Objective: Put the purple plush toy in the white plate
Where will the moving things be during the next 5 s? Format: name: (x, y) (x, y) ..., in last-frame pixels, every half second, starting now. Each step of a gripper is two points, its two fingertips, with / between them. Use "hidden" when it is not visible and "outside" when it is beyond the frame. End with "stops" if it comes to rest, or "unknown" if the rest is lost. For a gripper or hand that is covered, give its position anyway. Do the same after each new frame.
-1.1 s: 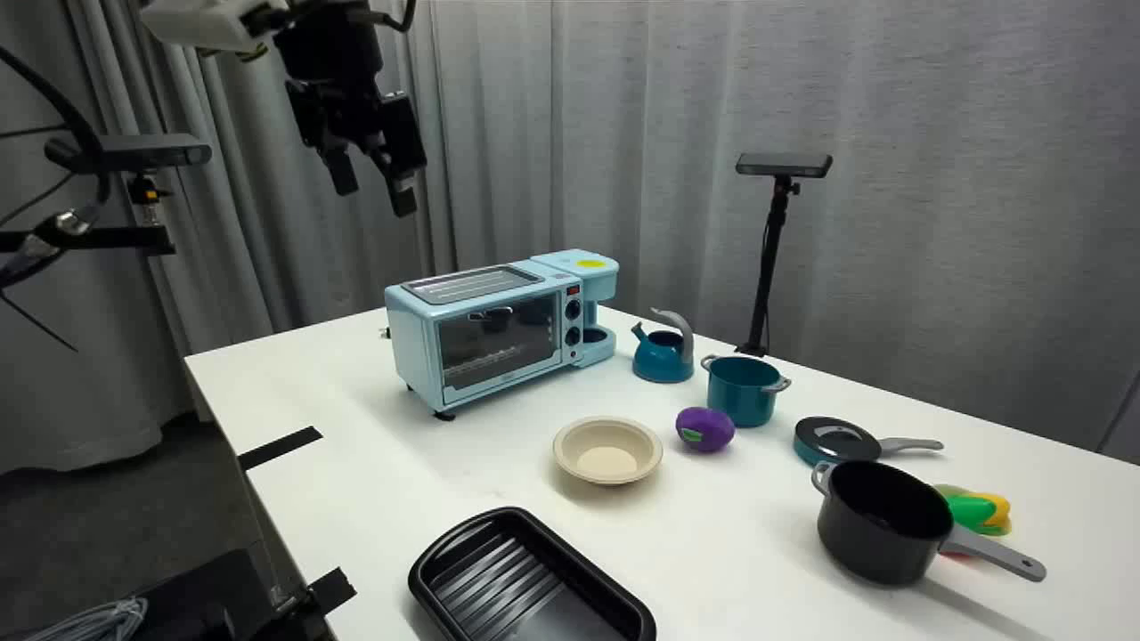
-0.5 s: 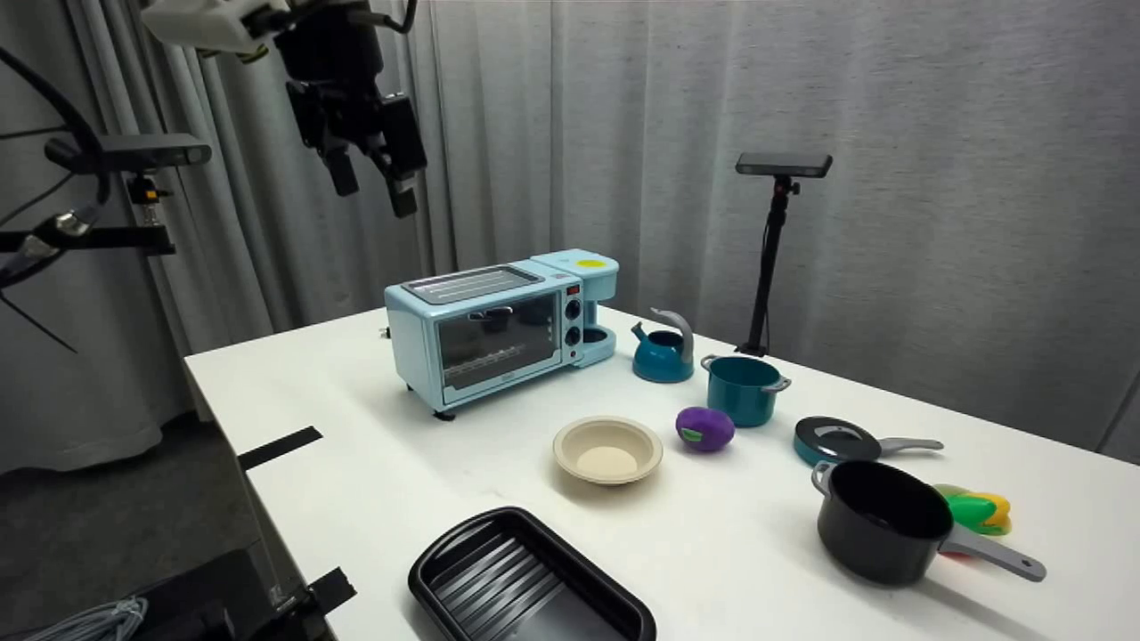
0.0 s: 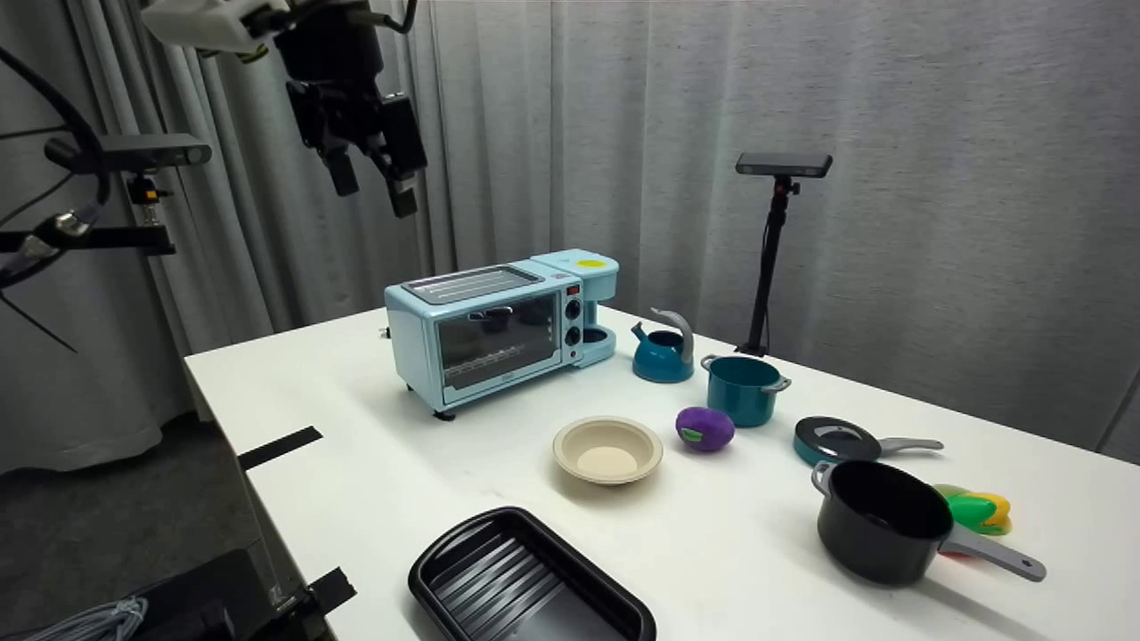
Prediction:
gripper: (406, 211)/(353, 192) (412, 223)/(360, 203) (483, 272)/(432, 251) (580, 311)/(527, 292) (665, 346)/(609, 328) (716, 389)/(661, 370) (731, 433)/(680, 412) (728, 441)/(678, 420) stops

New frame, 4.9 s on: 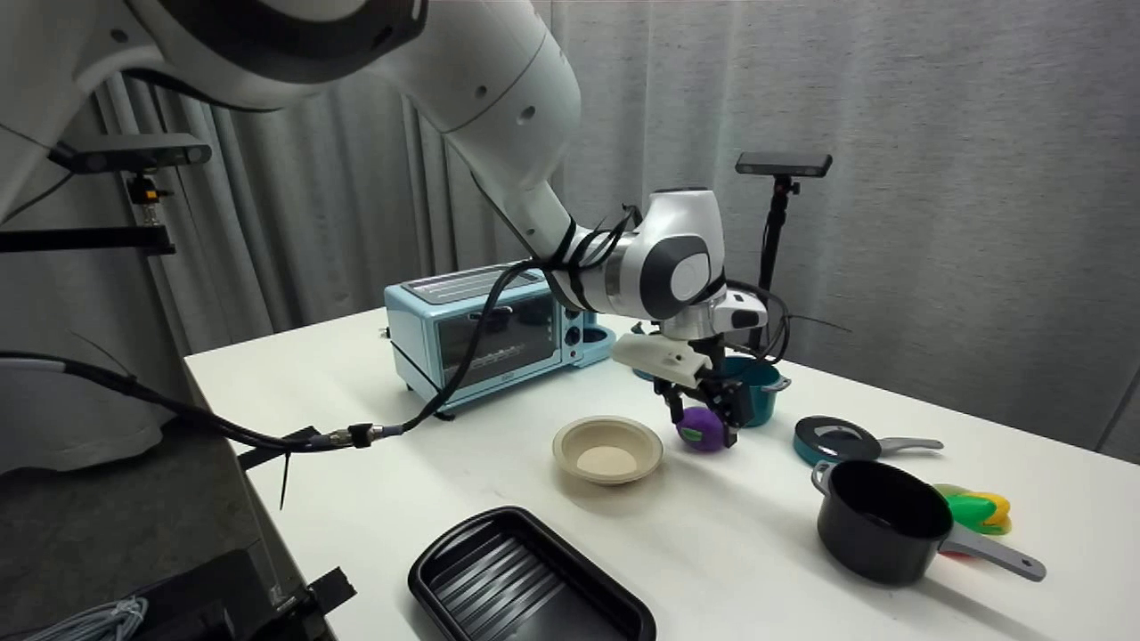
purple plush toy: (704, 429) (704, 424) (707, 424) (710, 420) (698, 367) (673, 321) (637, 364) (616, 427) (607, 450) stops
gripper: (728, 444)/(680, 422) (717, 435)/(672, 414) (735, 425)/(693, 407) (726, 422)/(707, 413) (713, 382)/(702, 378) (687, 318)/(676, 315) (645, 365)/(634, 361) (628, 427)/(617, 421) (621, 451)/(605, 442) (633, 427)/(590, 405) (644, 394)/(596, 372)

